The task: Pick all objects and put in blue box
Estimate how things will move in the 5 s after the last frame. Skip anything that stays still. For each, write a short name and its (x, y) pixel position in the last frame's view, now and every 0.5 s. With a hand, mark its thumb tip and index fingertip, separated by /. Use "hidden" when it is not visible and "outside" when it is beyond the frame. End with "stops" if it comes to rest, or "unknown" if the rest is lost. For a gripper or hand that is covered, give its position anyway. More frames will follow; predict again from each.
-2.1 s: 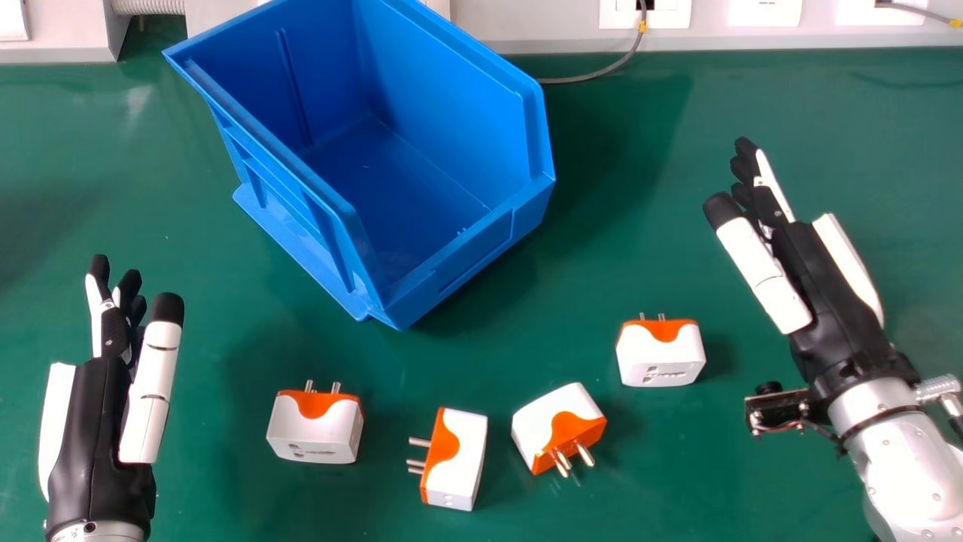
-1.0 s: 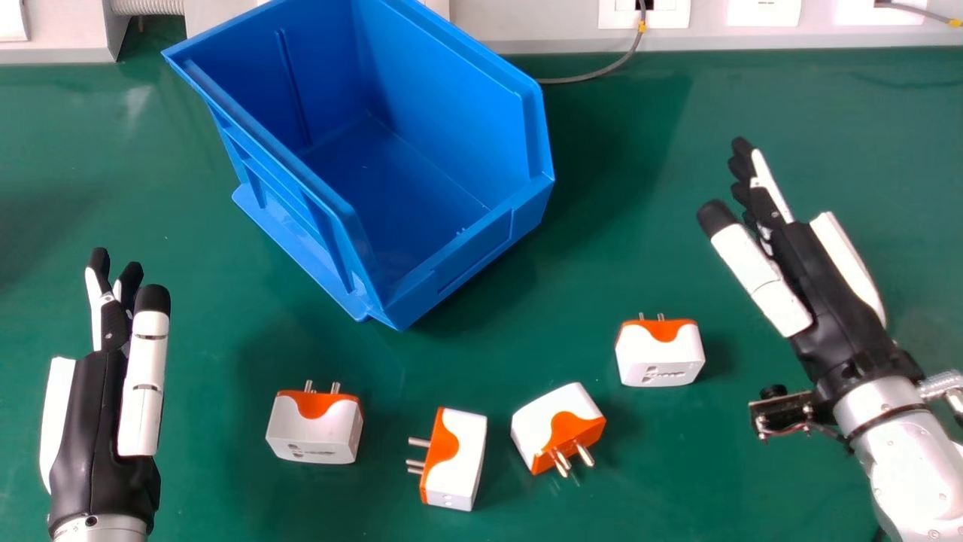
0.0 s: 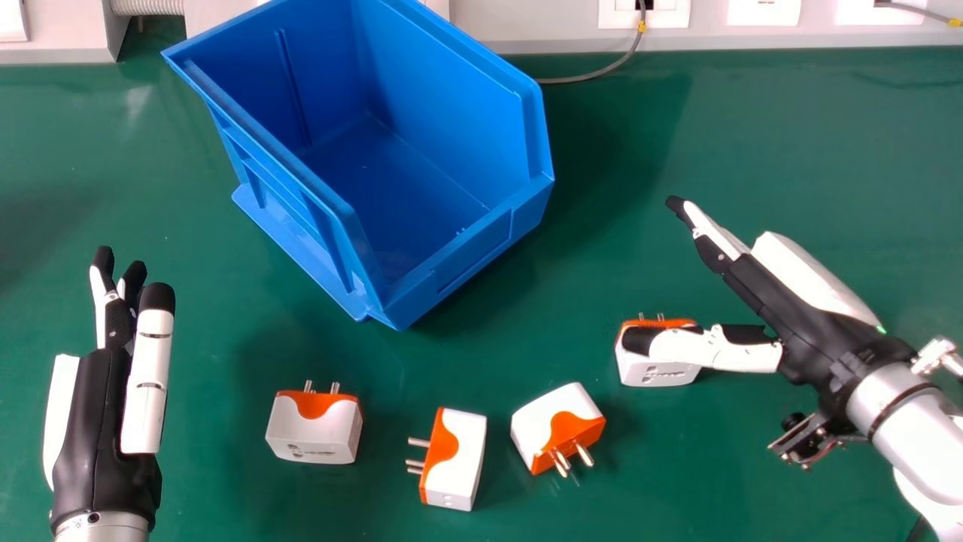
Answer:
left robot hand: (158, 291)/(104, 253) (158, 288)/(104, 251) (163, 275)/(110, 241) (161, 268)/(113, 238) (159, 267)/(111, 236) (153, 264)/(103, 234) (152, 262)/(102, 232) stops
right robot hand: (630, 340)/(673, 202) (633, 369)/(671, 217) (633, 382)/(650, 230) (636, 394)/(644, 254) (638, 399)/(638, 259) (646, 408)/(636, 264) (656, 415)/(635, 268) (659, 413)/(632, 270) (659, 402)/(631, 273) (659, 392)/(630, 276) (663, 380)/(633, 285)

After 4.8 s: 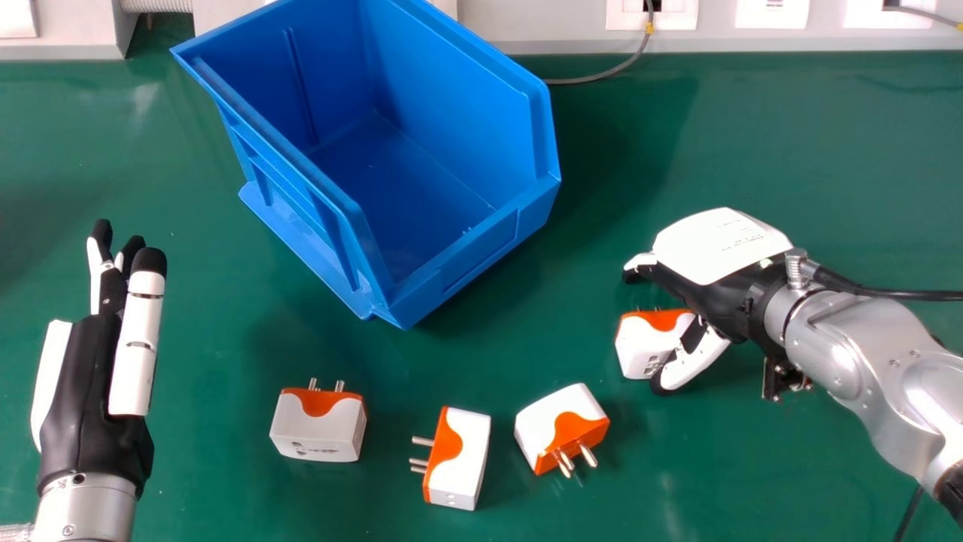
white and orange plug adapter: (659, 342) (656, 334) (656, 334) (657, 332) (658, 331) (661, 331) (662, 331) (661, 331) (664, 330) (662, 331) (644, 316)
right robot hand: (659, 385)/(629, 277) (668, 372)/(638, 297) (668, 372)/(638, 297) (675, 367)/(645, 298) (680, 366)/(652, 300) (682, 367)/(659, 300) (682, 369)/(664, 298) (676, 372)/(668, 297) (676, 373)/(674, 298) (674, 375)/(674, 300) (644, 340)/(658, 285)

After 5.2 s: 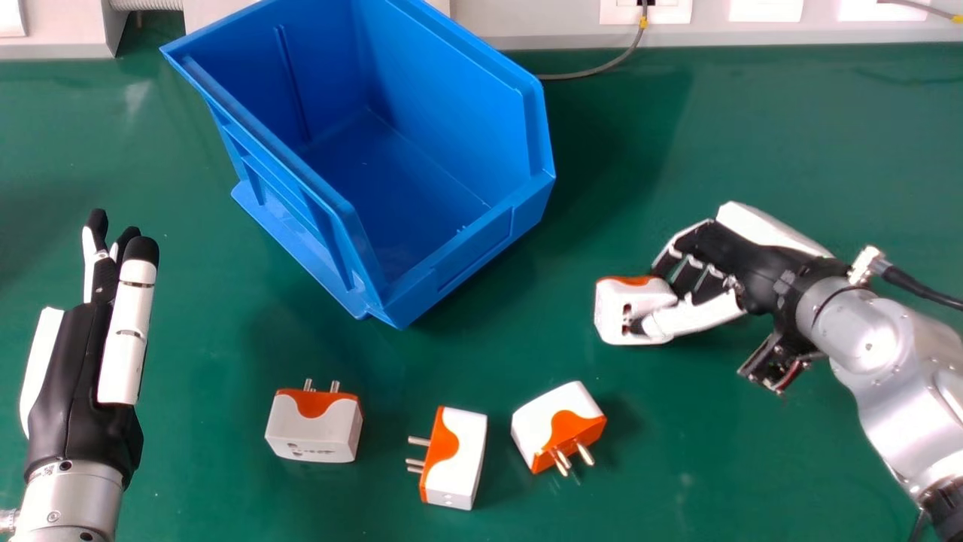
right robot hand: (632, 327)/(652, 279) (620, 297)/(640, 273) (626, 316)/(649, 277) (629, 336)/(652, 247) (626, 348)/(648, 200) (623, 371)/(633, 214) (626, 389)/(620, 234) (635, 397)/(615, 251) (642, 397)/(612, 261) (646, 386)/(612, 266) (643, 384)/(606, 272)

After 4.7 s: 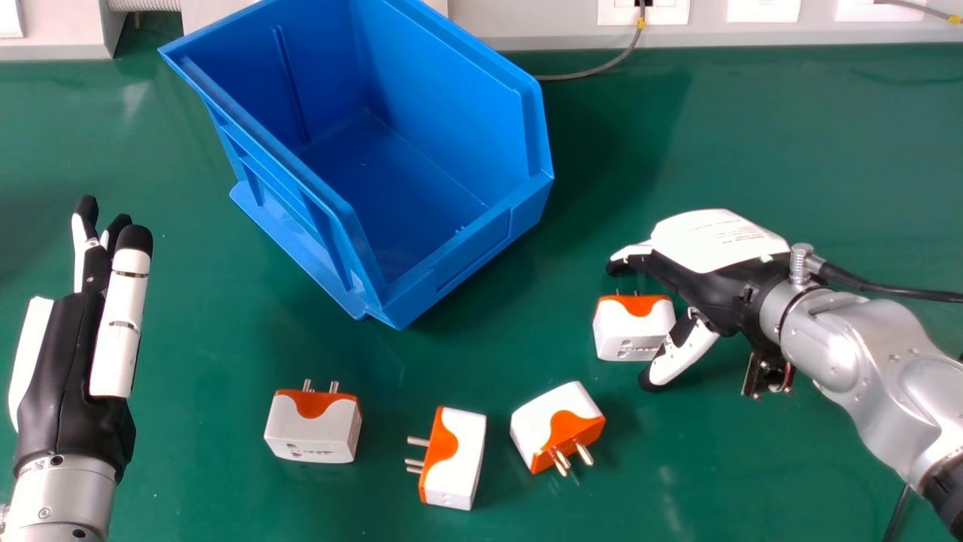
white and orange plug adapter: (635, 327) (635, 327) (635, 327) (635, 327) (640, 328) (643, 339) (650, 339) (615, 259) (543, 223) (473, 177) (403, 131)
left robot hand: (135, 232)/(87, 202) (139, 227)/(92, 197) (141, 224)/(94, 194) (141, 223)/(94, 193) (143, 221)/(96, 193) (138, 220)/(90, 194) (138, 218)/(90, 191) (141, 215)/(93, 187) (147, 212)/(101, 185) (150, 216)/(104, 190) (152, 220)/(107, 194)
right robot hand: (647, 382)/(612, 269) (640, 385)/(602, 274) (634, 387)/(595, 278) (631, 385)/(594, 279) (635, 366)/(608, 292) (640, 390)/(614, 300) (644, 390)/(623, 301) (606, 322)/(582, 220) (533, 295)/(504, 178) (467, 246)/(441, 132) (402, 197)/(378, 87)

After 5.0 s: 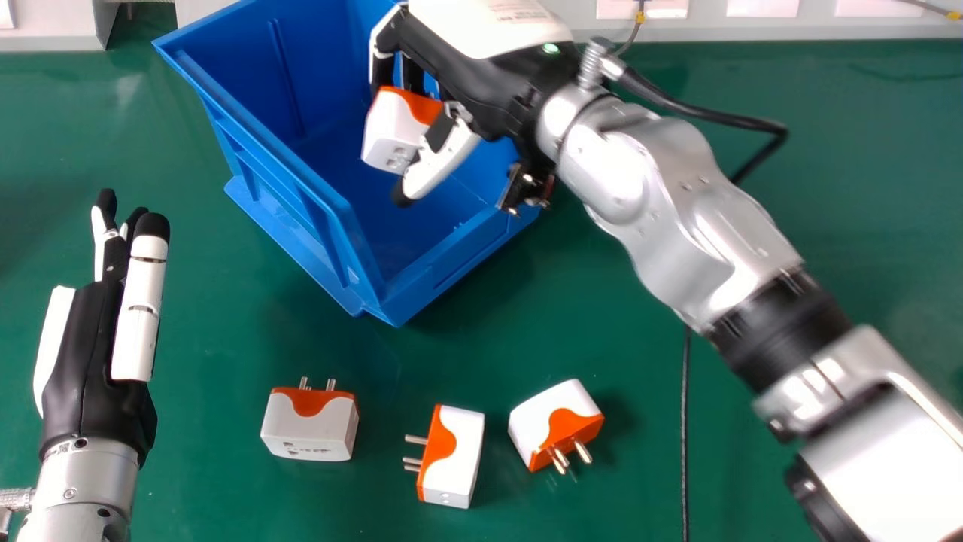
white and orange plug adapter: (403, 131) (402, 133) (400, 134) (399, 135) (355, 113) stops
right robot hand: (402, 197)/(378, 87) (406, 197)/(375, 89) (411, 197)/(373, 91) (415, 197)/(370, 93) (364, 191)/(334, 0) (427, 222)/(394, 0) (490, 270)/(452, 25) (552, 382)/(498, 149) (615, 495)/(544, 273) (612, 517)/(538, 317) (593, 517)/(517, 341)

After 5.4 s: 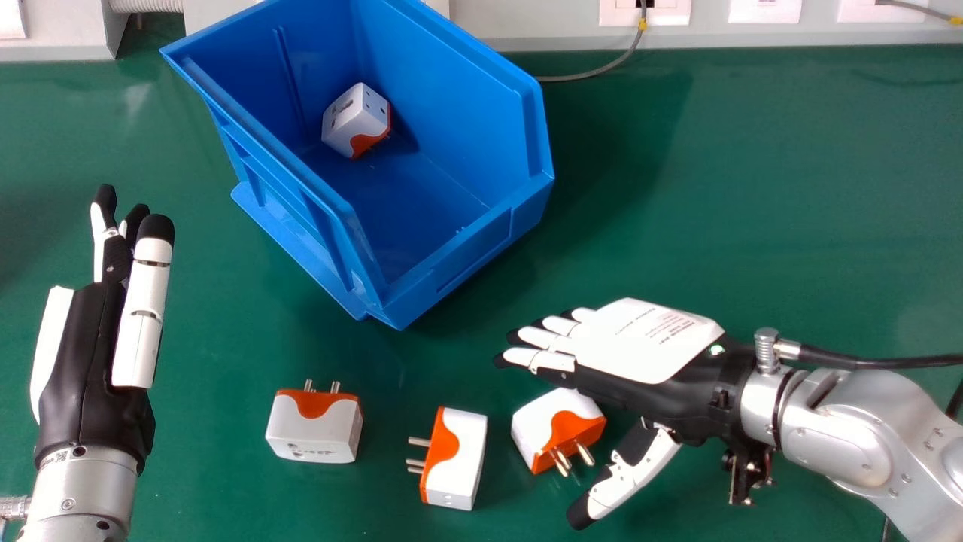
white and orange plug adapter: (558, 428) (558, 428) (558, 428) (556, 426) (553, 425) (552, 414) (551, 397) (560, 398) (581, 388) (585, 328) (558, 263)
right robot hand: (578, 516)/(501, 360) (574, 523)/(498, 375) (569, 521)/(494, 384) (565, 505)/(493, 380) (561, 490)/(492, 376) (562, 472)/(497, 377) (566, 453)/(504, 379) (574, 457)/(514, 381) (594, 452)/(532, 367) (589, 400)/(530, 305) (549, 342)/(500, 238)

